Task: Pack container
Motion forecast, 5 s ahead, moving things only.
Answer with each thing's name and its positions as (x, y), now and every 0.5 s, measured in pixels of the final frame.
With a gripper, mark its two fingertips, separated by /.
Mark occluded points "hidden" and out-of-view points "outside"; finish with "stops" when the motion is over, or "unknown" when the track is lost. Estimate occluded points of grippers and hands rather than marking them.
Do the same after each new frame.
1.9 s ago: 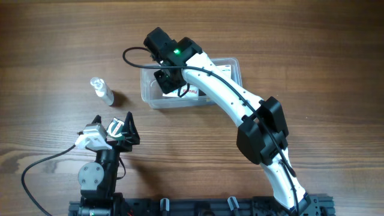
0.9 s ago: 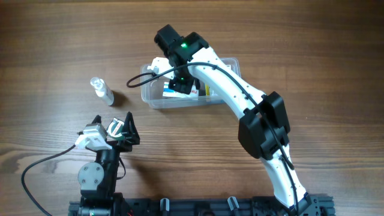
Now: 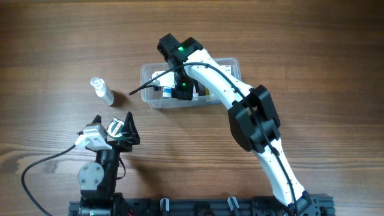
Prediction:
white Panadol box: (181, 91) (181, 90) (183, 88) (183, 87) (181, 84) (179, 82) stops
robot's right gripper: (180, 97)/(180, 97) (181, 95)/(181, 95) (187, 91)/(187, 91) (187, 89)/(187, 89) (181, 80)/(181, 80) (181, 76)/(181, 76) (178, 65)/(178, 65) (225, 25)/(253, 10) (278, 22)/(311, 21) (290, 18)/(320, 28) (303, 16)/(332, 32)

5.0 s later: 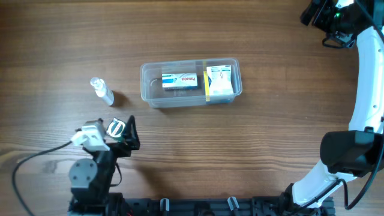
robot's left gripper: (102, 119)/(132, 117) (94, 126)/(126, 116) (105, 120)/(136, 115) (109, 117)/(137, 123) (102, 121)/(130, 126) (102, 120)/(130, 125) (102, 120)/(130, 126) (102, 120)/(130, 127) (105, 122)/(130, 131) (108, 125)/(131, 134) (116, 124)/(128, 129)

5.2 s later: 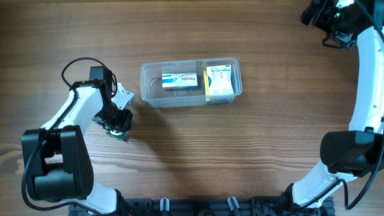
small green box with white ring: (119, 129) (122, 127) (125, 125) (124, 112) (124, 99) (154, 88) (184, 77) (189, 82) (188, 91) stops
robot's left gripper: (116, 123)/(129, 128) (118, 121)/(132, 123) (120, 121)/(134, 121) (118, 114)/(133, 113) (113, 95)/(129, 93) (143, 68)/(159, 69) (177, 65)/(192, 68) (185, 76)/(200, 79) (181, 82)/(196, 83) stops

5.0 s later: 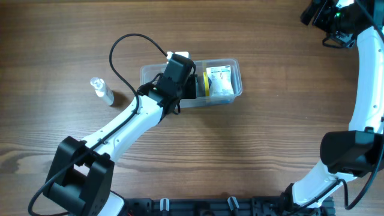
robot's left gripper: (181, 81)/(196, 82) (180, 85)/(195, 86) (179, 85)/(195, 86) (178, 85)/(197, 86) (177, 85)/(197, 86) (136, 65)/(169, 67) (79, 86)/(112, 80) (89, 95)/(117, 88) (90, 95)/(118, 87) (101, 91)/(107, 89) (101, 88)/(108, 86)

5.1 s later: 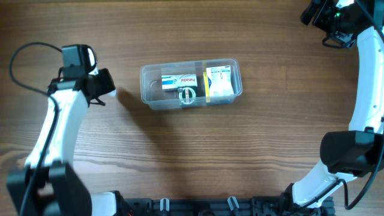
small white bottle: (105, 85) (125, 70) (154, 71) hidden hidden hidden hidden (152, 86) stops
robot's left gripper: (101, 84)/(108, 82) (128, 68)/(136, 68) (150, 72)/(158, 73) (154, 83)/(161, 83) (151, 85)/(158, 84) (149, 85)/(162, 85) (149, 83)/(163, 82) (137, 70)/(158, 69) (105, 94)/(142, 91) (95, 132)/(132, 129) (88, 113)/(122, 106)

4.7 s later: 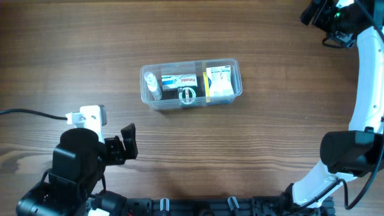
robot's left gripper: (97, 128)/(134, 126) (85, 106)/(117, 101) (91, 108)/(122, 107) (94, 109)/(124, 108) (101, 116)/(129, 113) stops
robot's right gripper: (303, 16)/(332, 32) (303, 16)/(332, 32) (303, 16)/(332, 32) (303, 16)/(332, 32) (303, 16)/(332, 32) (303, 16)/(332, 32) (303, 16)/(332, 32) (303, 16)/(332, 32) (312, 9)/(343, 26) (347, 6)/outside (380, 36)/outside

